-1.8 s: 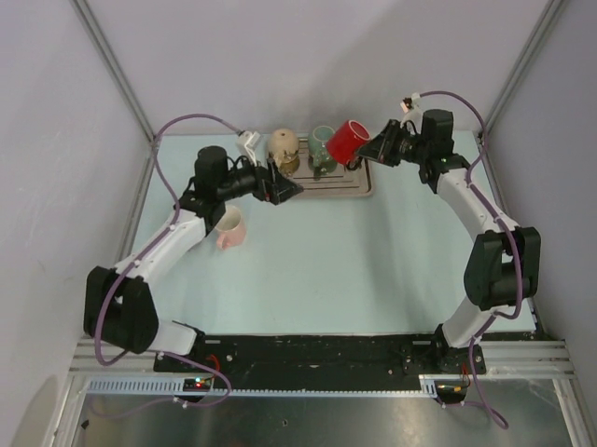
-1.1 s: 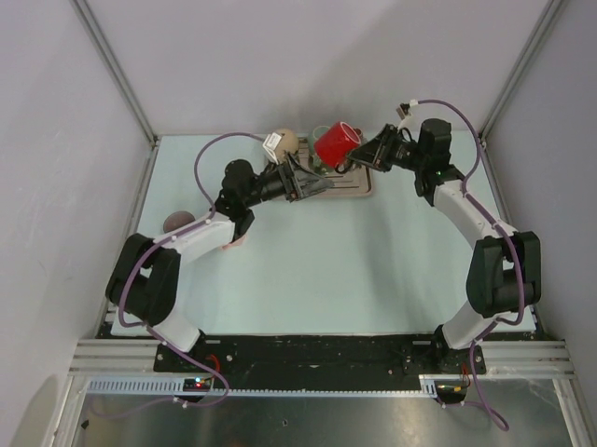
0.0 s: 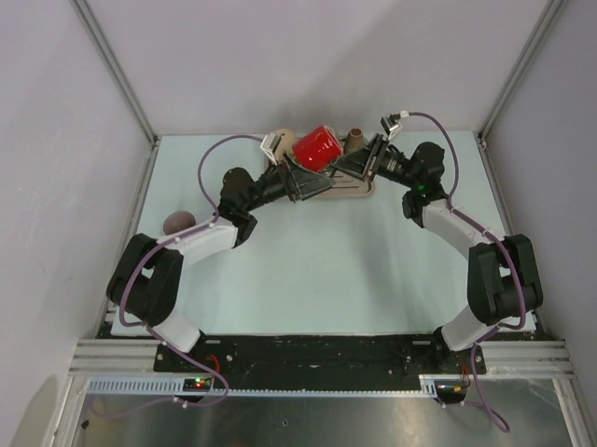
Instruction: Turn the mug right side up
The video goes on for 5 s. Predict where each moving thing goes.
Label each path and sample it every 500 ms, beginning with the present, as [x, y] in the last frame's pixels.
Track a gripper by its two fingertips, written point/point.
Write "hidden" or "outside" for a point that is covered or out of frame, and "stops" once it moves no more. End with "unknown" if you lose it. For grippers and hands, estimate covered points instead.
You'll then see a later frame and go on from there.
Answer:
red mug: [317, 150] [313, 151] [310, 151] [307, 152] [304, 153] [302, 154] [302, 155] stops
robot's left gripper: [332, 185]/[335, 180] [327, 183]/[329, 179] [320, 183]/[320, 179] [318, 181]/[317, 178] [315, 181]/[314, 179] [309, 178]/[308, 176] stops
robot's right gripper: [330, 162]/[330, 163] [327, 165]/[327, 165] [319, 169]/[319, 169] [316, 170]/[316, 170] [314, 173]/[313, 173] [306, 178]/[306, 179] stops

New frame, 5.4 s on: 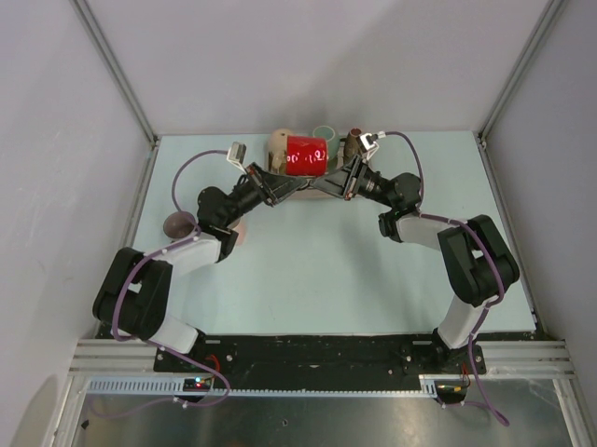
red mug: [307, 156] [304, 155] [301, 153] [294, 164] [286, 177] [284, 189] [282, 200] [285, 213] [288, 218] stops
robot's left gripper: [304, 178]/[304, 177] [301, 175]/[301, 175] [299, 174]/[299, 173] [292, 183]/[293, 183] [279, 195]/[282, 195] [282, 216]/[285, 217] [275, 219]/[278, 220] [280, 228]/[283, 228] [282, 232]/[285, 232] stops
robot's right gripper: [310, 181]/[310, 181] [313, 180]/[312, 181] [316, 181]/[313, 182] [341, 173]/[342, 169] [362, 177]/[371, 172] [372, 182]/[386, 175] [373, 184]/[387, 176] [377, 184]/[392, 177] stops

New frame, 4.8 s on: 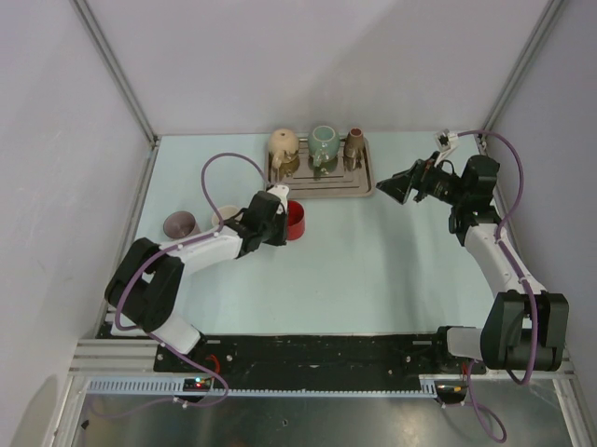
robot's left gripper: [283, 234]/[287, 235] [283, 231]/[289, 233] [278, 227]/[296, 232] [271, 216]/[299, 224] [256, 171]/[286, 180] [268, 156]/[294, 169] [264, 154]/[290, 157] [270, 155]/[287, 154] [272, 155]/[288, 153] [277, 163]/[291, 160] [279, 164]/[287, 162]
robot's right gripper: [378, 183]/[393, 176] [379, 184]/[393, 177] [380, 183]/[394, 177] [381, 183]/[395, 177] [382, 183]/[396, 177] [387, 181]/[401, 175] [390, 180]/[404, 175] [395, 178]/[408, 175] stops

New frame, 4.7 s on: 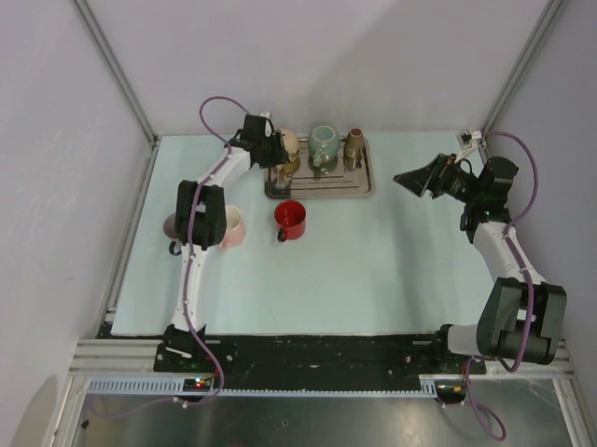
robot's left gripper: [279, 165]/[290, 162] [281, 163]/[285, 162] [278, 168]/[282, 167] [263, 172]/[275, 173] [268, 162]/[281, 165] [269, 164]/[280, 166] [269, 172]/[279, 174] [270, 169]/[279, 171] [272, 170]/[277, 171] stops

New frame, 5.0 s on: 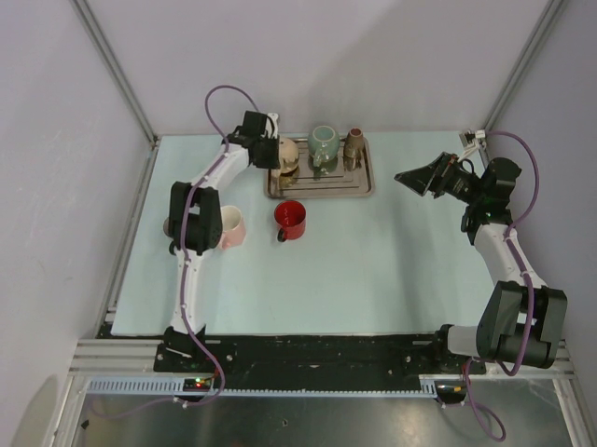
beige round mug: [284, 156] [282, 155] [278, 154] [276, 155] [275, 156] [277, 156] [279, 156] [288, 154] [310, 151] [331, 143] [351, 139]
robot's left gripper: [275, 167]/[279, 167] [274, 162]/[277, 161] [270, 161]/[273, 159] [267, 162]/[270, 160] [264, 163]/[267, 161] [264, 163]/[267, 161] [268, 157]/[270, 154] [274, 144]/[276, 142] [294, 147]/[296, 144] [317, 141]/[318, 138] [335, 138]/[335, 136]
robot's right gripper: [396, 175]/[407, 174] [396, 175]/[406, 175] [396, 175]/[406, 175] [396, 175]/[406, 176] [396, 176]/[405, 177] [396, 176]/[405, 177] [393, 177]/[402, 178] [385, 179]/[394, 180] [371, 179]/[378, 185] [356, 176]/[360, 183] [347, 169]/[351, 177]

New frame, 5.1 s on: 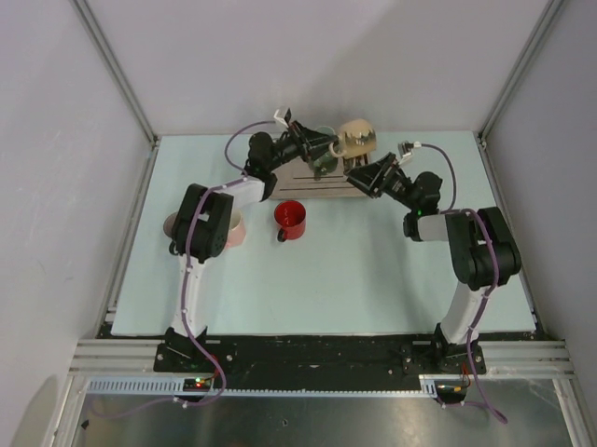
beige round mug: [355, 139] [361, 146] [358, 156] [356, 161] [357, 161] [357, 160] [358, 159] [360, 157] stops
robot's left gripper: [338, 139]/[337, 137] [345, 149]/[344, 146] [347, 155]/[346, 153] [351, 161]/[350, 159] [352, 160]/[351, 158] stops
robot's right gripper: [345, 170]/[348, 177] [345, 171]/[347, 181] [350, 167]/[352, 178] [362, 167]/[364, 178] [360, 174]/[361, 185] [364, 169]/[365, 182] [365, 167]/[364, 183] [377, 154]/[373, 169] [377, 152]/[371, 167] [371, 158]/[369, 163] [375, 157]/[375, 157]

